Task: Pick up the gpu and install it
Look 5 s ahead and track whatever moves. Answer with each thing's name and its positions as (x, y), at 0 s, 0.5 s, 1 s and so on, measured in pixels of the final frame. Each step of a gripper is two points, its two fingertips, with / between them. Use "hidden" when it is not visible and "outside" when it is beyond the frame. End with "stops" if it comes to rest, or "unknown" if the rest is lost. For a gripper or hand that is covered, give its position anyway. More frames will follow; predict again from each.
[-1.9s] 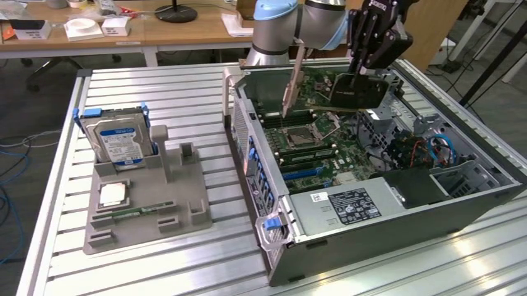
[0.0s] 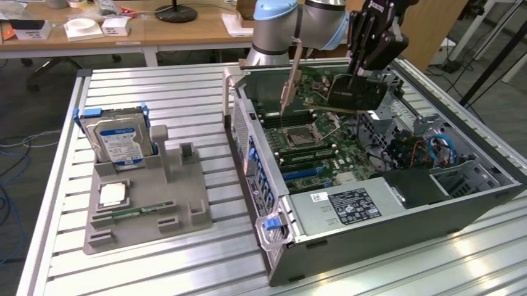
graphics card with metal bracket: (334, 86) (334, 87) (332, 86) (330, 84) (326, 79) (322, 73) (318, 66) (317, 65) (316, 66) (315, 68) (320, 74)
gripper: (350, 85)/(353, 90) (349, 86)/(353, 91) (349, 88)/(352, 93) (344, 82)/(348, 88) (340, 76)/(343, 82) (336, 70)/(339, 76) (333, 64)/(335, 71) (333, 64)/(335, 70) (331, 64)/(333, 71) (331, 66)/(334, 73) (336, 71)/(339, 77)

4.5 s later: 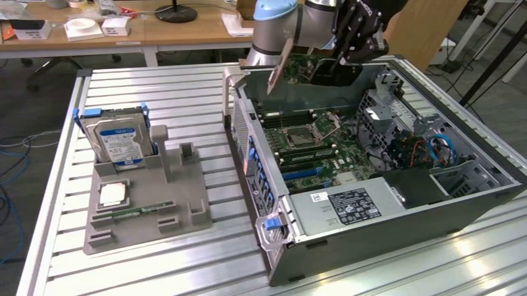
graphics card with metal bracket: (315, 68) (320, 74) (324, 77) (327, 80) (329, 83) (329, 83) (329, 84) (328, 86) (328, 88) stops
gripper: (331, 66)/(334, 73) (336, 71)/(339, 77) (339, 72)/(343, 79) (341, 76)/(345, 82) (342, 78)/(346, 84) (342, 78)/(346, 84) (342, 79)/(346, 85) (341, 82)/(345, 88) stops

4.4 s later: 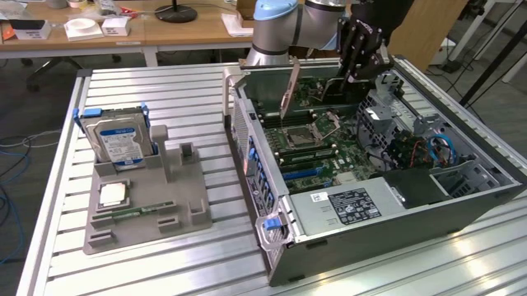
graphics card with metal bracket: (327, 90) (327, 90) (326, 91) (326, 91) (326, 91) (325, 93) (324, 95) (323, 99) (322, 103) (320, 108) (319, 111)
gripper: (340, 85)/(344, 91) (340, 85)/(344, 91) (340, 85)/(343, 92) (339, 85)/(343, 91) (339, 86)/(343, 92) (339, 86)/(343, 92) (338, 90)/(342, 96) (336, 94)/(340, 100) (335, 98)/(338, 104) (333, 102)/(337, 108) (332, 106)/(335, 112)

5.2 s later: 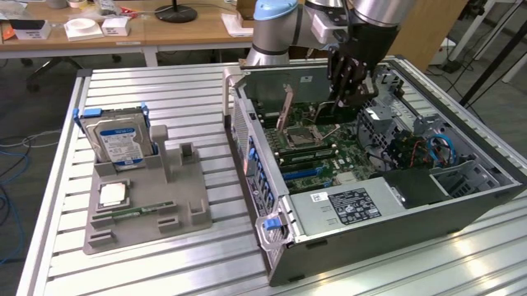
graphics card with metal bracket: (319, 113) (318, 116) (317, 120) (317, 123) (317, 125) (317, 127) (317, 129) (317, 131) (316, 135) (316, 139) (314, 143)
gripper: (331, 107)/(335, 113) (330, 111)/(333, 117) (330, 114)/(333, 120) (329, 118)/(333, 124) (329, 121)/(332, 127) (329, 121)/(332, 127) (329, 122)/(332, 128) (330, 124)/(334, 130) (332, 128)/(335, 134) (330, 133)/(334, 139) (327, 137)/(330, 143)

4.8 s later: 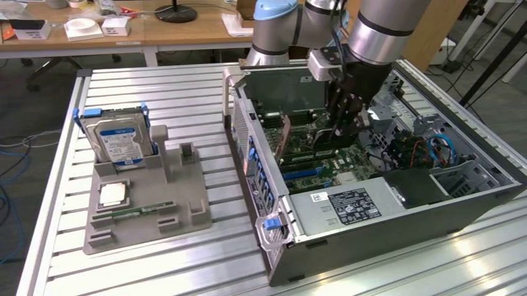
graphics card with metal bracket: (315, 141) (311, 146) (308, 150) (304, 154) (300, 158) (297, 162) stops
gripper: (328, 135)/(331, 141) (325, 139)/(328, 146) (321, 144)/(324, 150) (317, 148)/(320, 154) (314, 151)/(317, 158) (311, 155)/(314, 161) stops

